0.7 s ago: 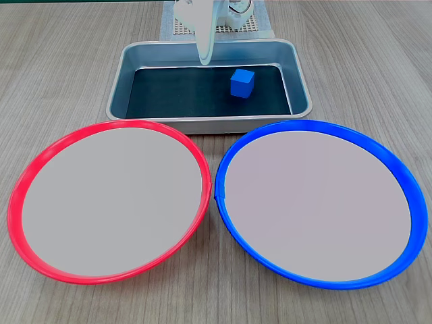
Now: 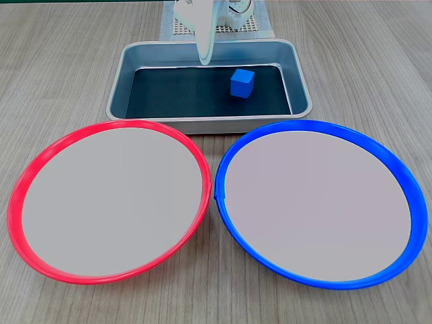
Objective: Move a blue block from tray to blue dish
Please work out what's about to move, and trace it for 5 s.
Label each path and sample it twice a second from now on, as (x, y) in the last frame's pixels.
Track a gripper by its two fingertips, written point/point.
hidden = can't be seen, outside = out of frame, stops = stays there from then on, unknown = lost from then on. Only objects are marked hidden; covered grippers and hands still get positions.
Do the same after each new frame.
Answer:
blue block: (242, 83) (242, 83) (242, 83) (242, 83) (242, 83) (285, 112) (358, 163) (331, 200) (297, 229) stops
white robot gripper: (205, 64)/(206, 61) (215, 51)/(219, 46) (225, 38)/(233, 31) (229, 71)/(240, 53) (235, 90)/(245, 72) (286, 123)/(287, 105) (366, 176)/(352, 155) (341, 198)/(332, 174) (326, 151)/(319, 130) (276, 31)/(271, 26) (220, 60)/(220, 57)

